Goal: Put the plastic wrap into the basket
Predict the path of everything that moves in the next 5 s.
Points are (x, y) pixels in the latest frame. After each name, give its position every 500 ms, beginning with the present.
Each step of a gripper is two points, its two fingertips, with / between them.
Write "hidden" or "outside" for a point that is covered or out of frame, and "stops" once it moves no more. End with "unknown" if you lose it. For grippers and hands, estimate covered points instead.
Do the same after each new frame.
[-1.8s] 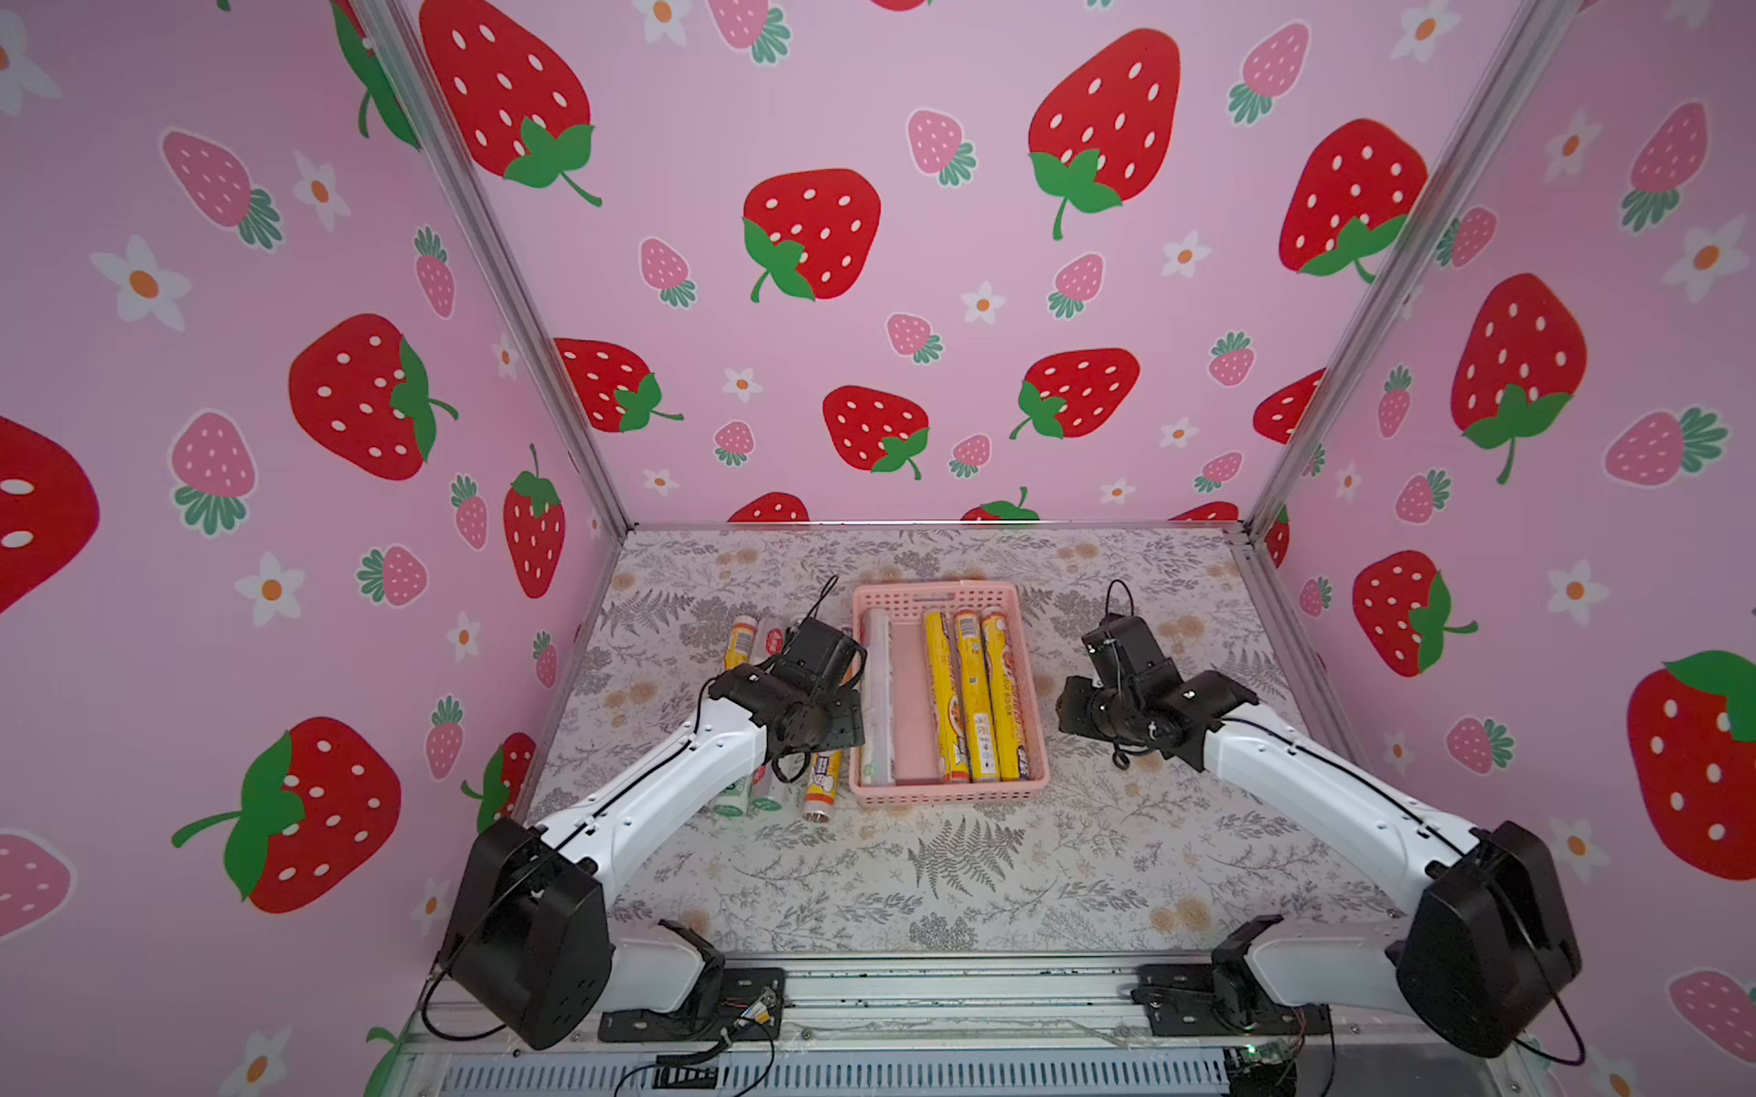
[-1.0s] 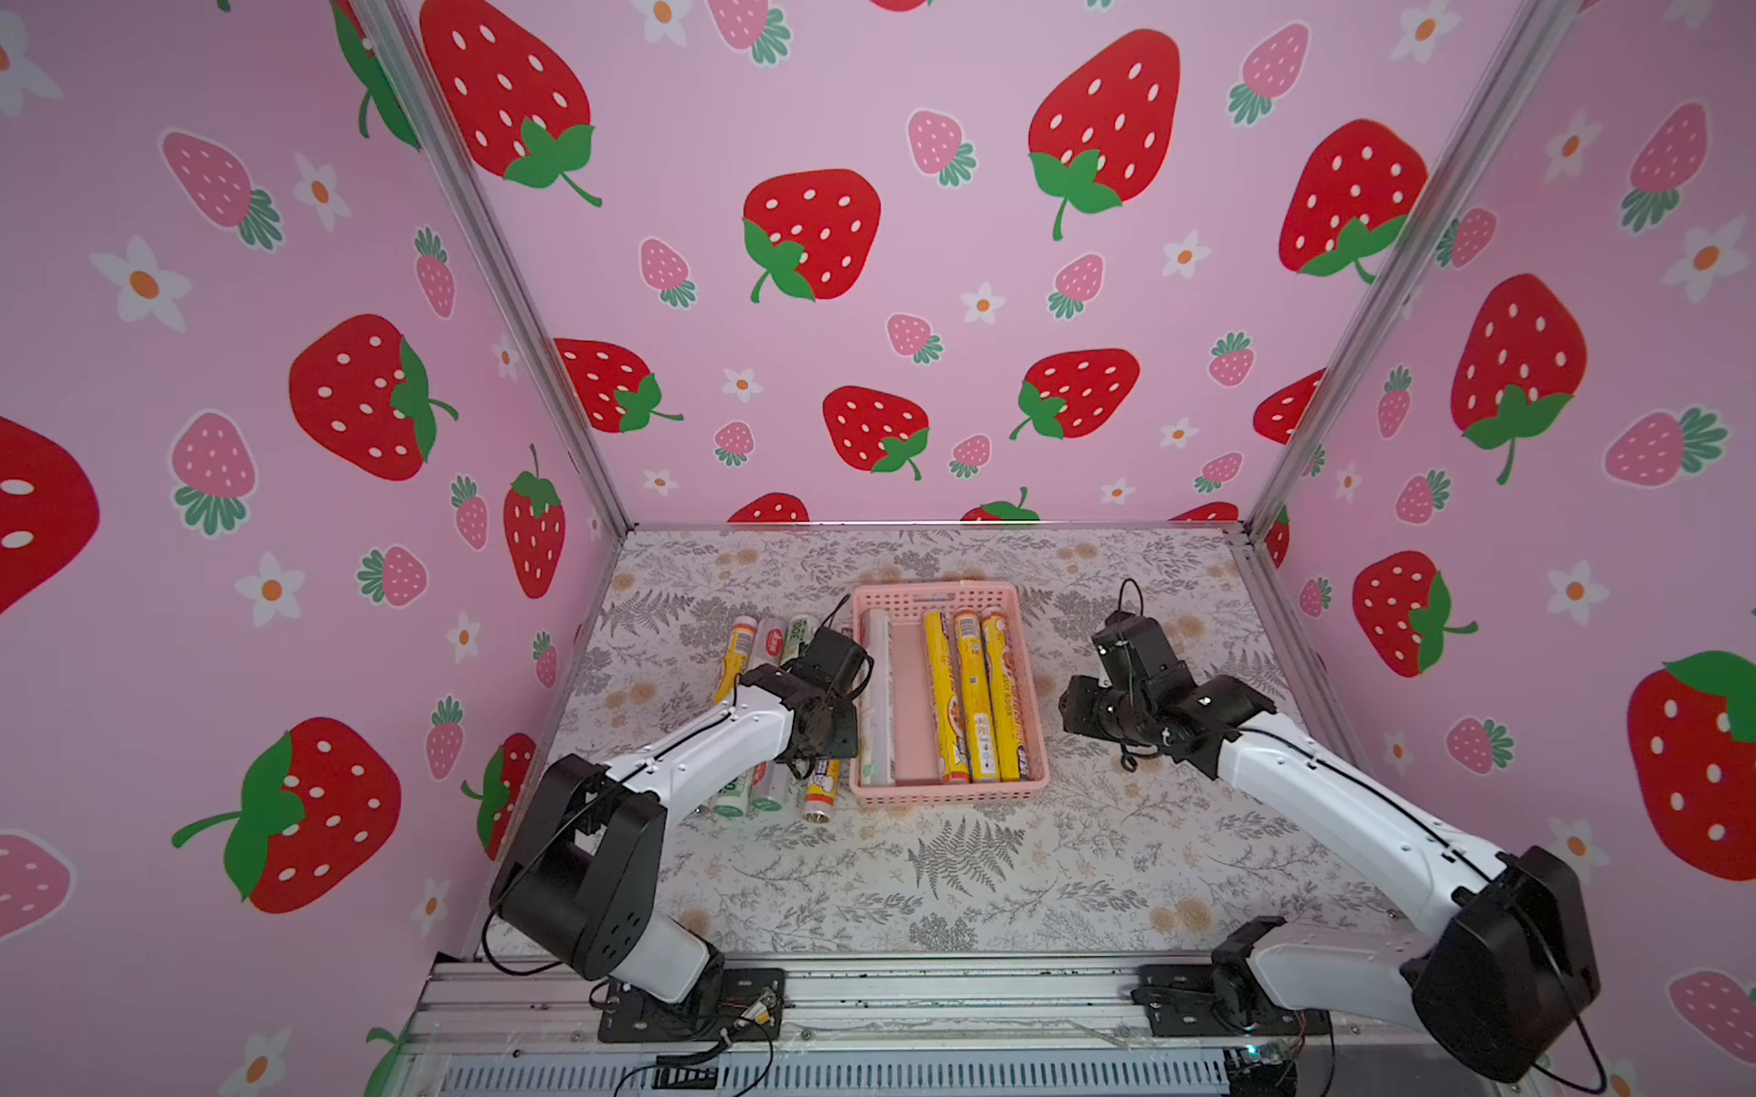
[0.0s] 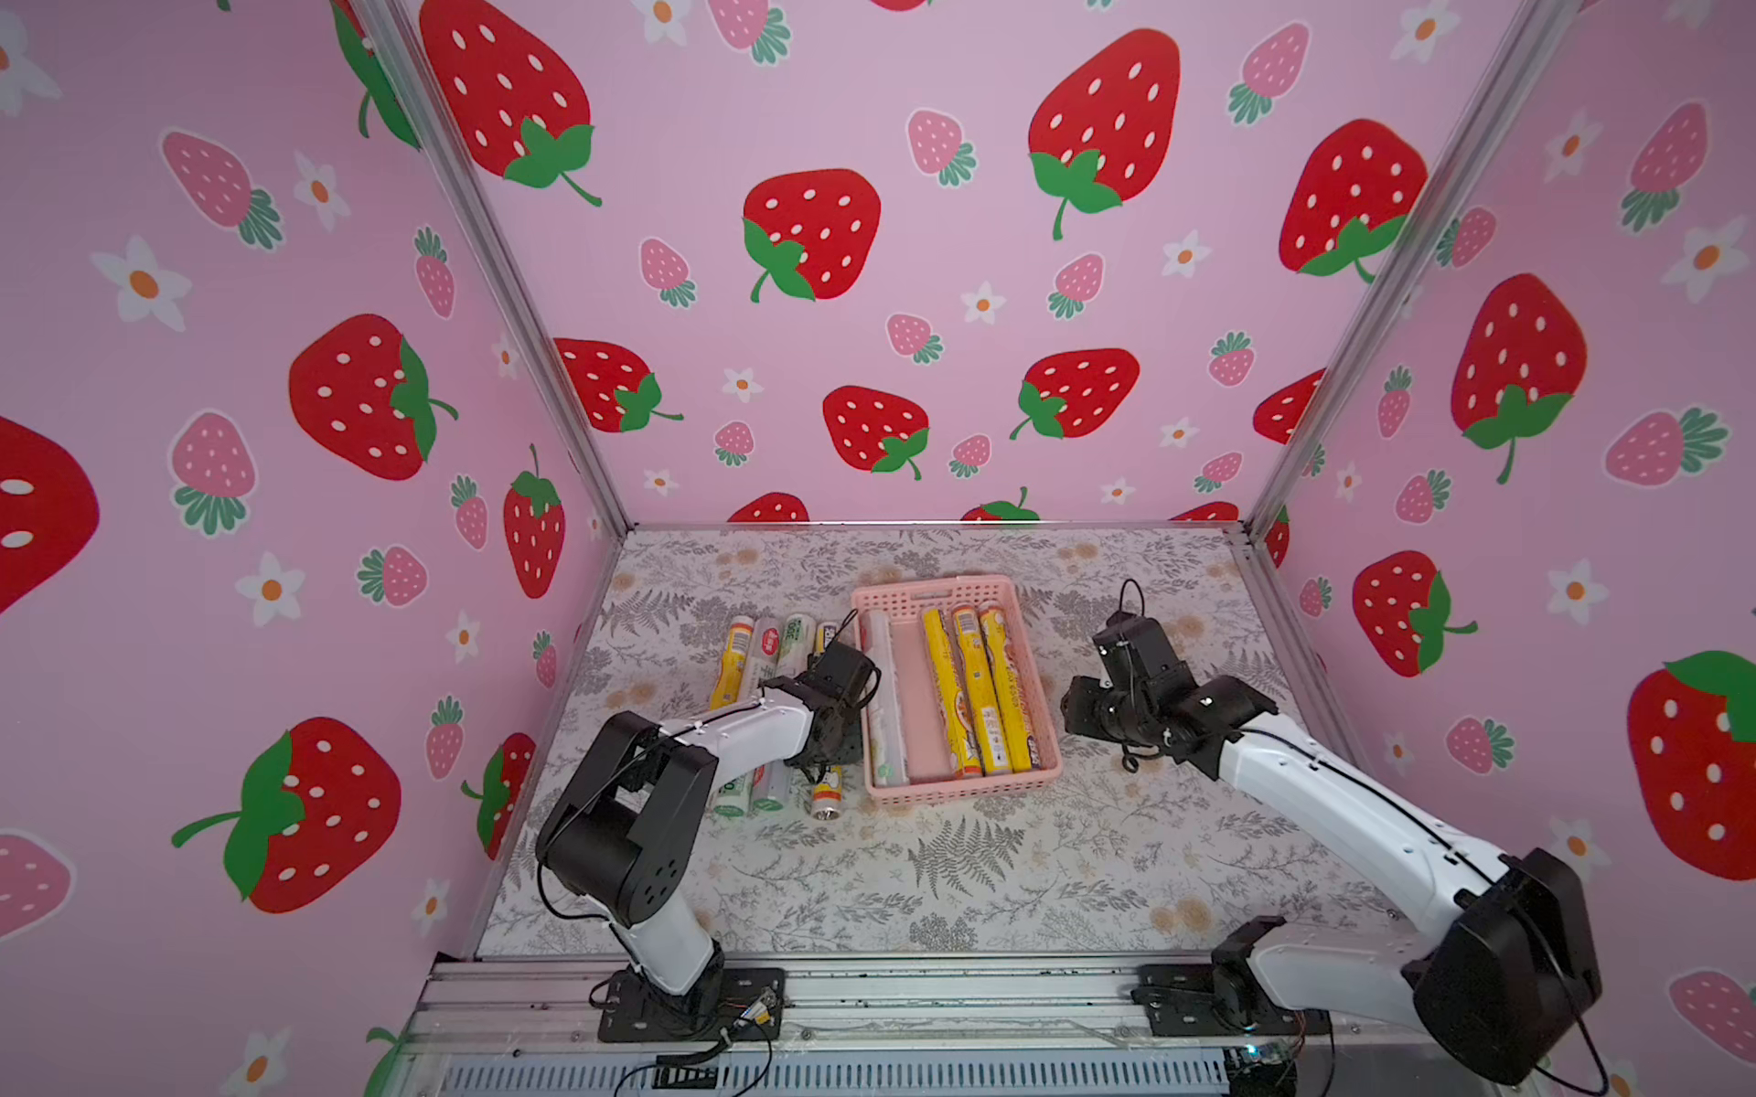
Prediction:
yellow and orange plastic wrap roll: (826, 713) (823, 708) (834, 661) (892, 653) (914, 658) (919, 664) (918, 676) (914, 693) stops
robot's left gripper: (819, 741)/(846, 738) (815, 730)/(843, 726) (820, 689)/(851, 683) (884, 680)/(912, 674) (911, 685)/(938, 679) (915, 683)/(942, 676) (915, 700)/(942, 693) (898, 713)/(947, 701) (852, 679)/(901, 671) (772, 737)/(828, 727) (772, 732)/(823, 720)
robot's right gripper: (1063, 705)/(1092, 711) (1062, 692)/(1092, 698) (1060, 665)/(1090, 671) (1066, 654)/(1096, 659) (1065, 652)/(1095, 657) (1065, 654)/(1094, 659) (1064, 654)/(1095, 659) (1064, 652)/(1096, 657) (1060, 654)/(1095, 658) (1051, 681)/(1086, 684) (1050, 682)/(1083, 685)

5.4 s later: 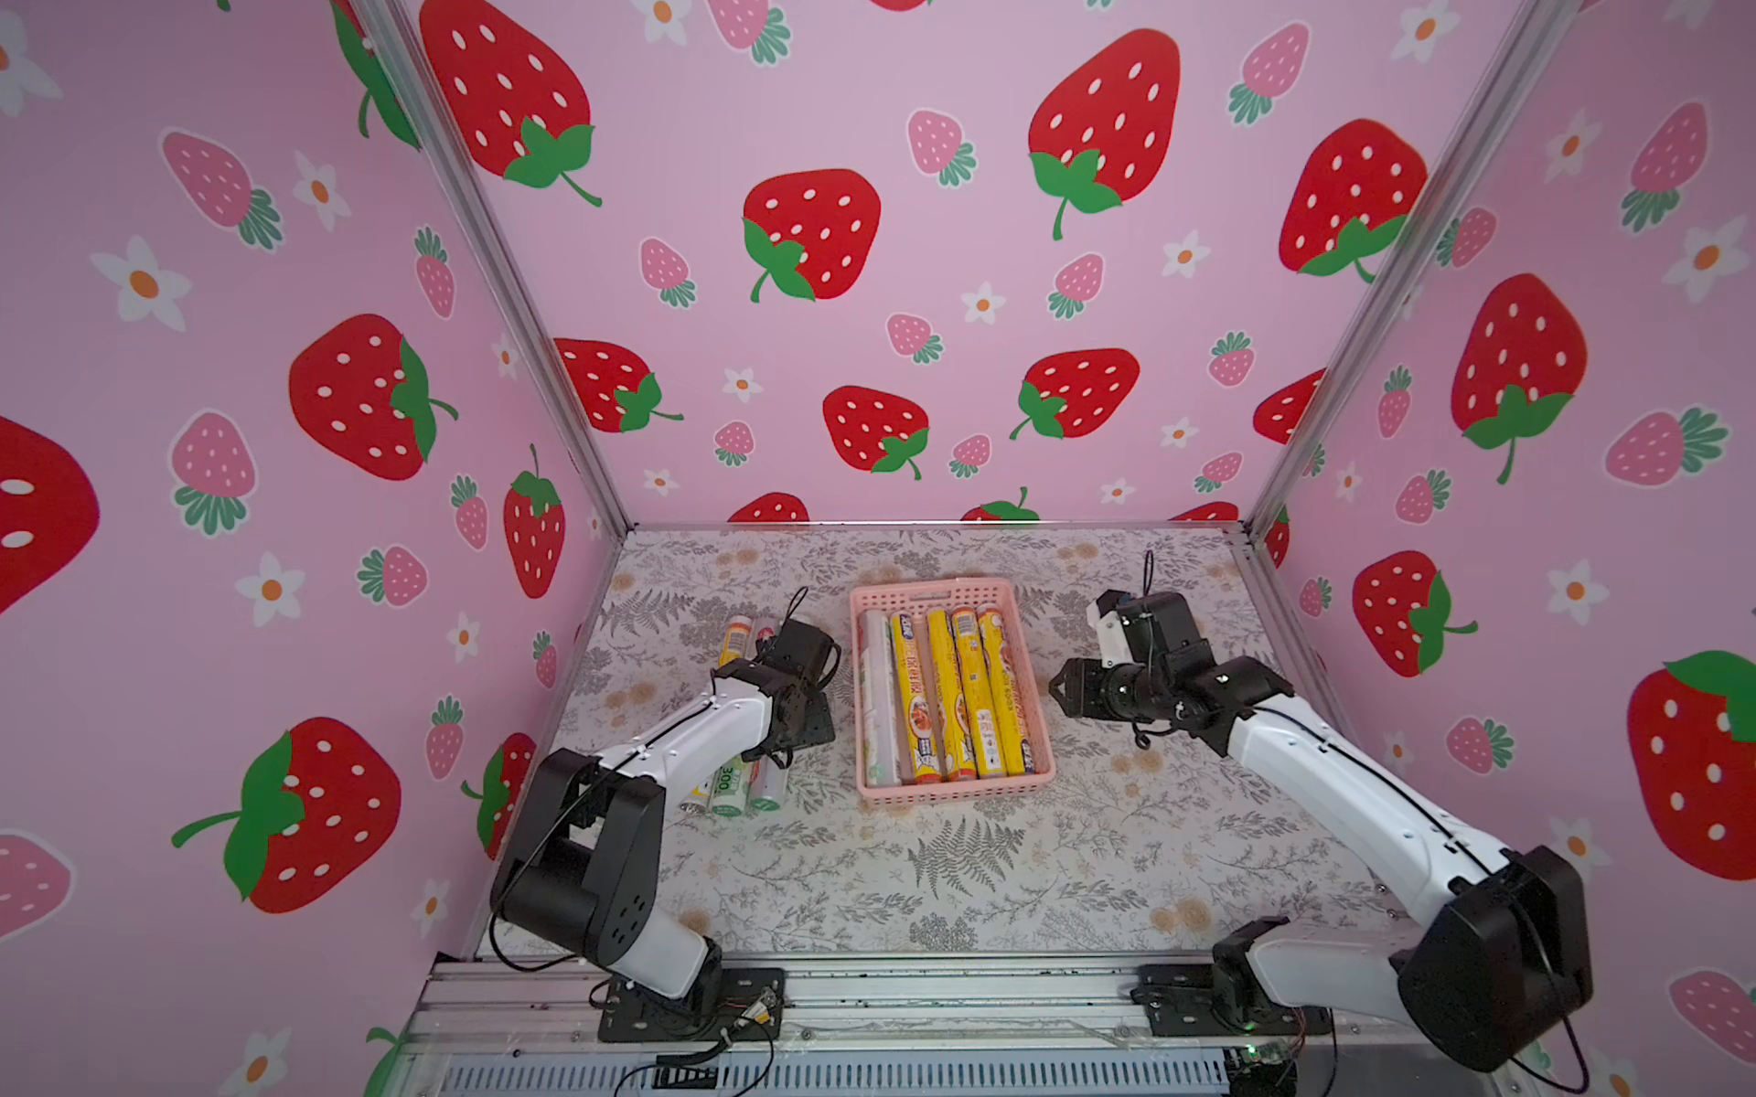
white and green plastic wrap roll: (782, 710) (793, 710) (809, 705) (809, 682) (851, 658) (927, 653) (953, 656) (968, 667) (958, 681) stops
robot's left gripper: (766, 734)/(816, 721) (779, 746)/(824, 733) (805, 747)/(837, 738) (803, 738)/(838, 729) (826, 690)/(863, 682) (921, 697)/(956, 691) (954, 692)/(988, 686) (964, 709)/(998, 703) (955, 723)/(991, 718) (956, 731)/(998, 726) (958, 704)/(1010, 701)
robot's right gripper: (1048, 689)/(1081, 692) (1050, 691)/(1083, 695) (1054, 691)/(1088, 694) (1053, 675)/(1087, 678) (1049, 646)/(1083, 649) stops

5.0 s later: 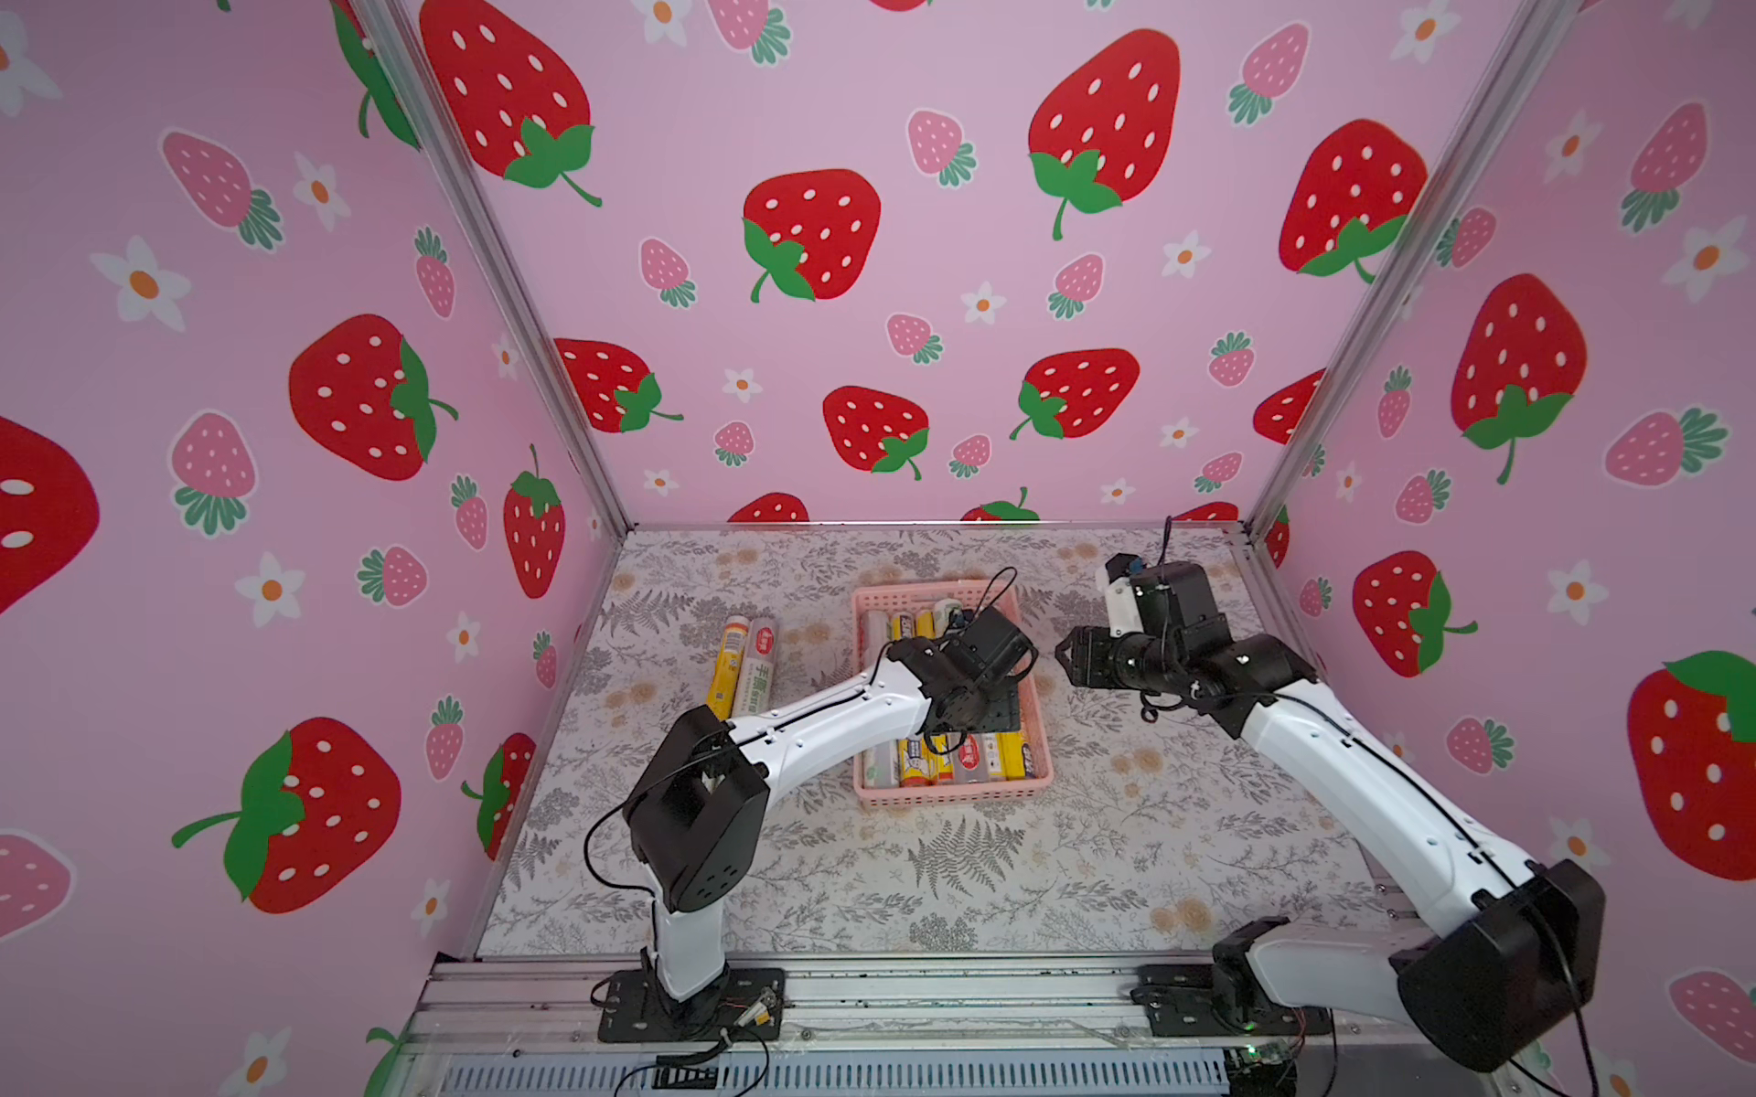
yellow plastic wrap roll: (716, 708) (716, 708) (716, 708) (716, 708) (698, 708) (668, 708) (652, 708) (650, 708) (660, 710) stops
robot's left gripper: (958, 704)/(1010, 701) (803, 692)/(858, 677) (726, 740)/(777, 716) (727, 744)/(776, 719) (740, 747)/(786, 724) (742, 726)/(794, 703) (624, 725)/(668, 686) (605, 721)/(647, 683) (632, 741)/(669, 705) (661, 763)/(695, 731) (677, 768)/(703, 746)
robot's right gripper: (1056, 652)/(1090, 654) (1028, 657)/(1061, 658) (1005, 673)/(1038, 673) (1014, 677)/(1048, 677) (1021, 680)/(1056, 680) (1021, 681)/(1056, 680) (1013, 691)/(1047, 691) (1011, 694)/(1044, 693) (1013, 704)/(1047, 703) stops

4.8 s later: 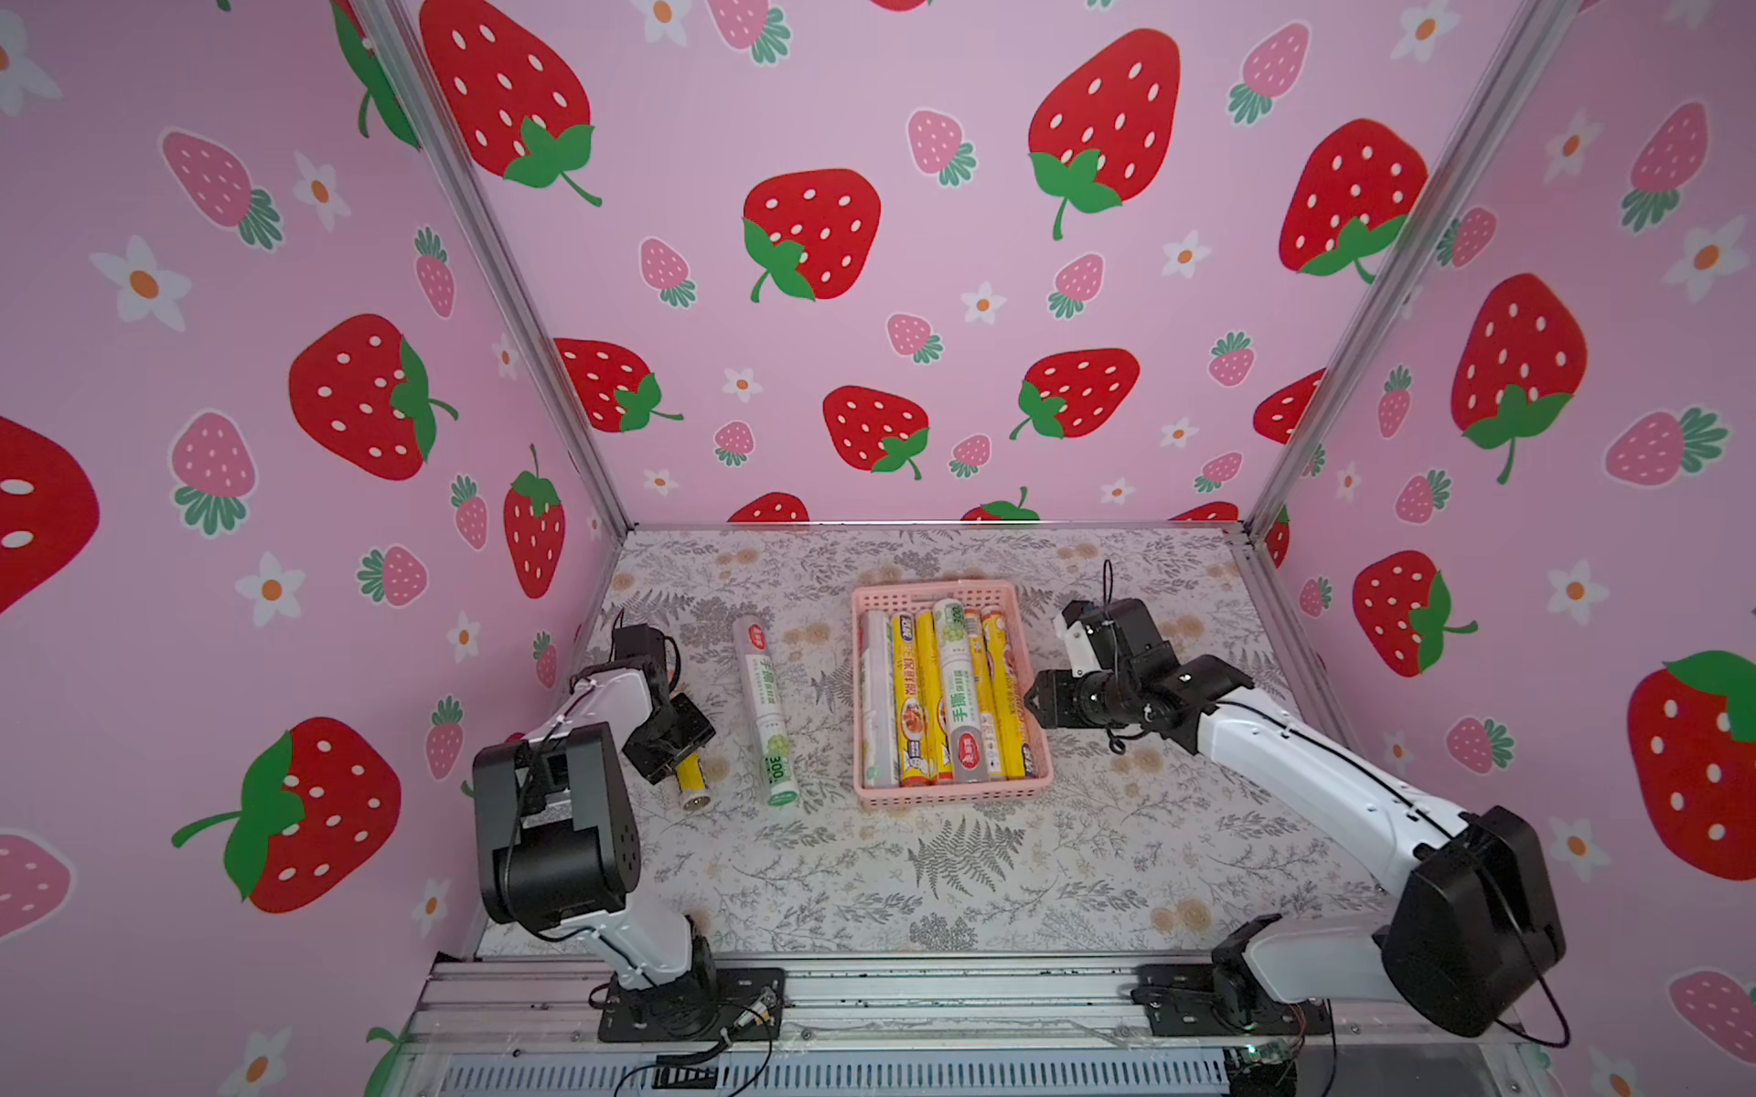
yellow plastic wrap roll: (675, 716) (675, 713) (736, 672) (844, 659) (902, 664) (906, 680) (900, 691) stops
robot's left gripper: (671, 764)/(701, 738) (677, 770)/(700, 751) (722, 725)/(748, 709) (850, 687)/(877, 679) (904, 698)/(931, 694) (900, 717)/(928, 713) (895, 731)/(924, 729) (885, 738)/(926, 734) (852, 705)/(902, 698) (748, 748)/(797, 727) (745, 760)/(789, 737)
robot's right gripper: (1023, 703)/(1057, 703) (1026, 697)/(1060, 695) (1025, 669)/(1059, 668) (1023, 652)/(1056, 652) (1020, 654)/(1053, 655) (1018, 652)/(1051, 654) (1018, 657)/(1051, 659) (1017, 657)/(1050, 660) (1019, 661)/(1052, 663) (1015, 684)/(1049, 683) (1013, 696)/(1047, 695)

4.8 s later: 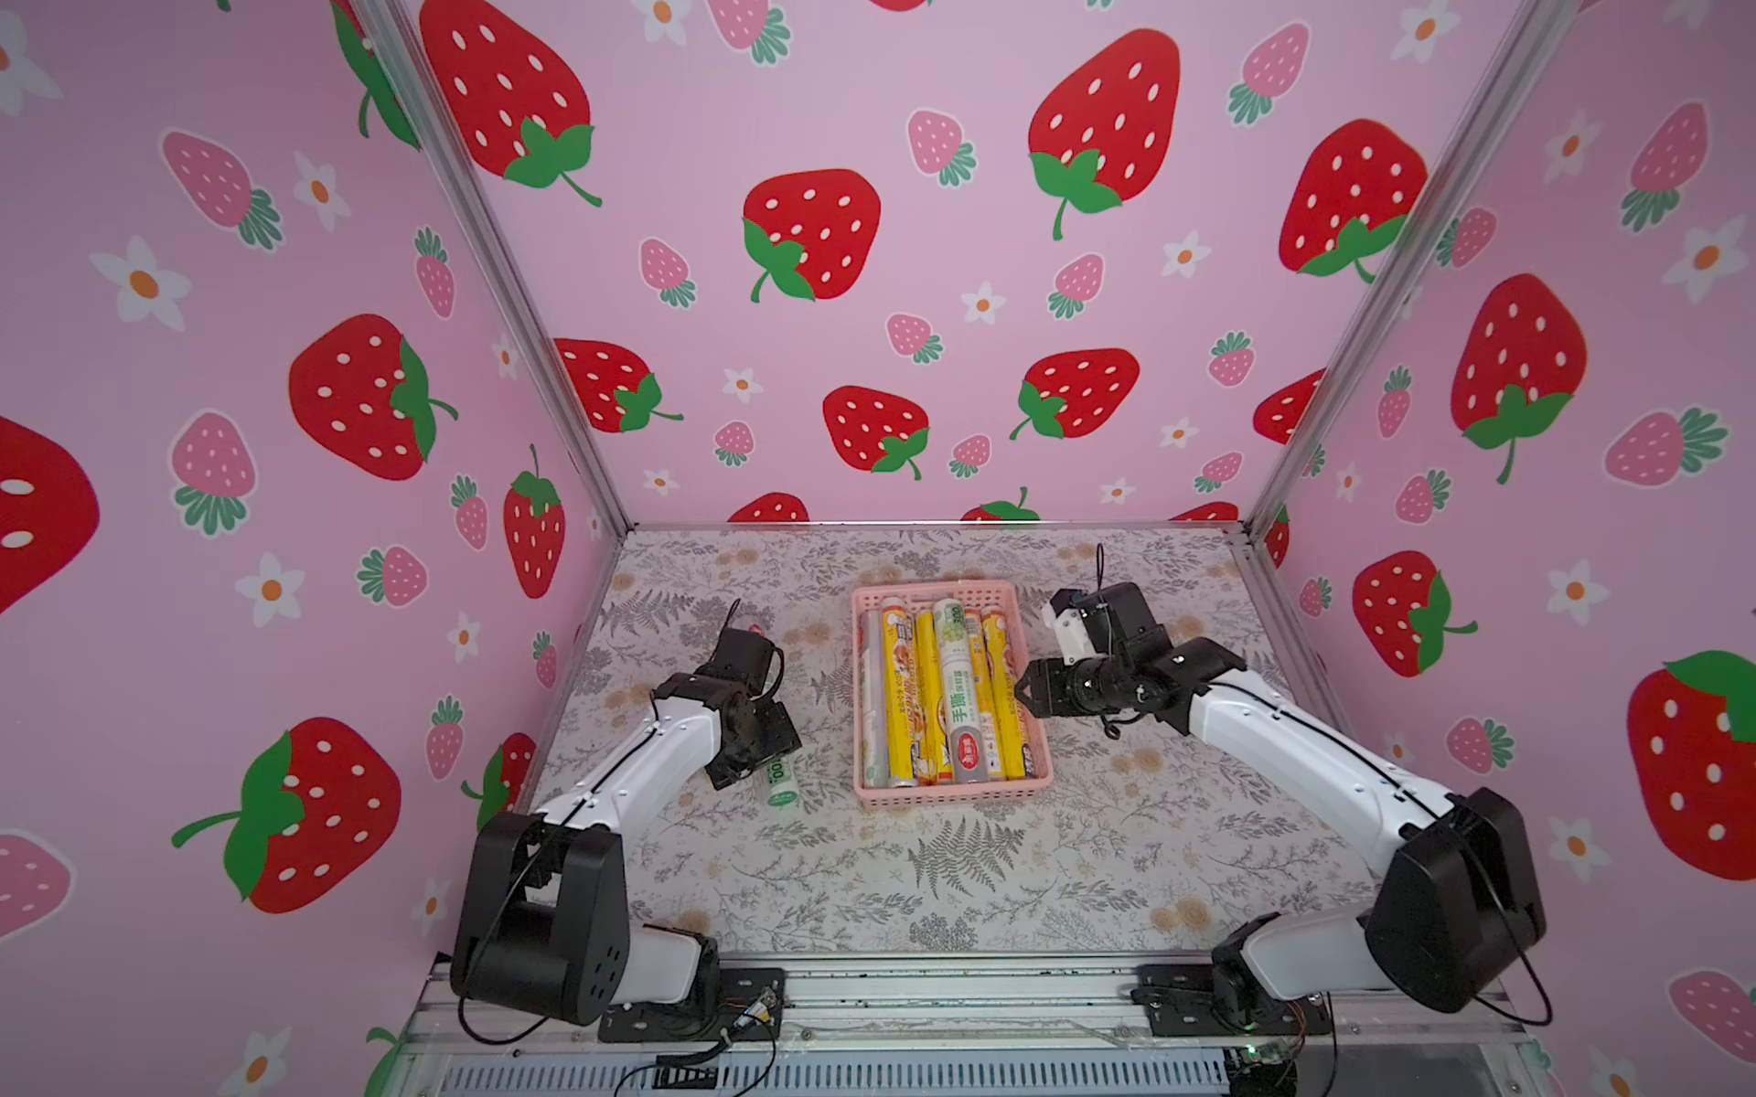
white and green plastic wrap roll: (765, 708) (766, 708) (768, 708) (847, 673) (914, 664) (926, 679) stops
robot's left gripper: (741, 761)/(787, 737) (753, 757)/(792, 737) (760, 754)/(791, 739) (820, 698)/(855, 688) (908, 710)/(944, 706) (914, 718)/(949, 713) (913, 723)/(958, 717) (866, 667)/(932, 663) (708, 689)/(783, 673) (666, 710)/(737, 692) (669, 703)/(738, 688)
robot's right gripper: (1013, 694)/(1046, 693) (1015, 698)/(1049, 697) (1016, 698)/(1050, 697) (1020, 679)/(1054, 679) (1030, 682)/(1064, 681) (1029, 684)/(1064, 683) (1030, 685)/(1065, 683) (1036, 675)/(1074, 672) (1139, 653)/(1216, 665) (1195, 683)/(1269, 704) (1189, 676)/(1259, 696)

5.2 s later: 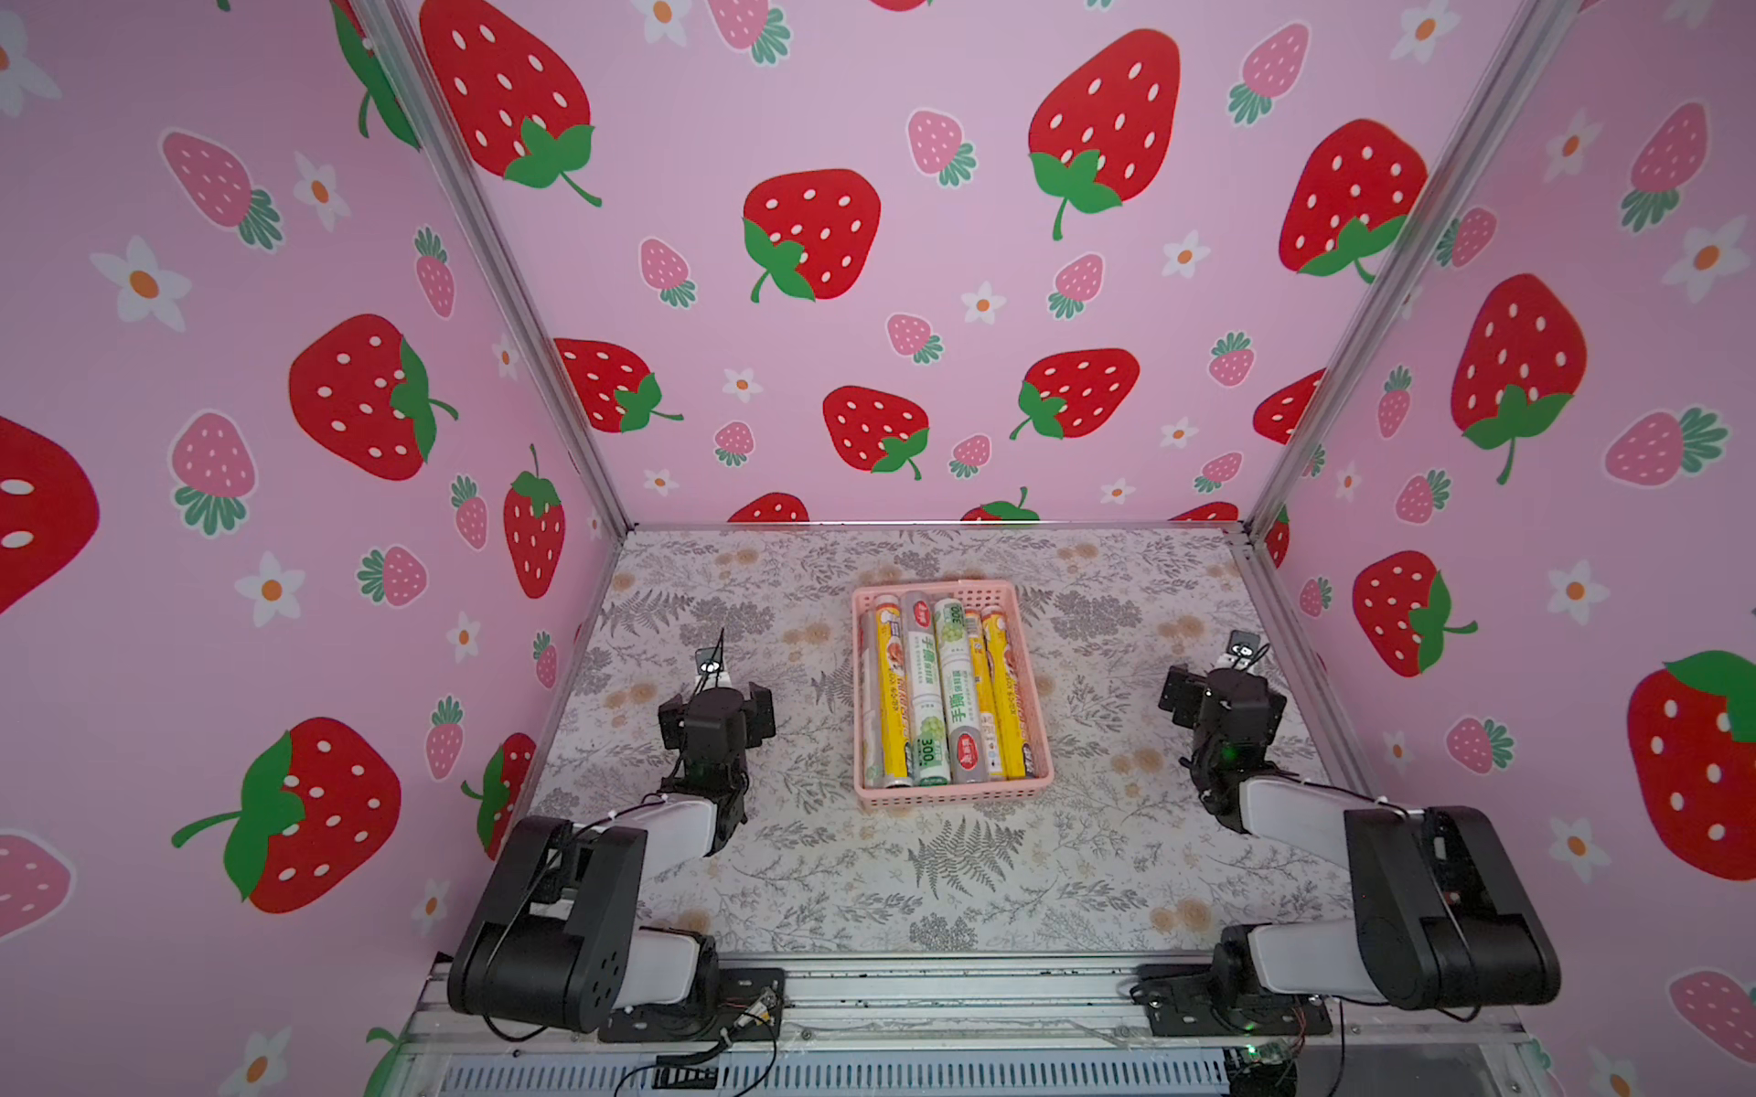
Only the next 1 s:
robot's right gripper: (1185, 668)/(1254, 687) (1151, 675)/(1215, 688) (1148, 662)/(1212, 675)

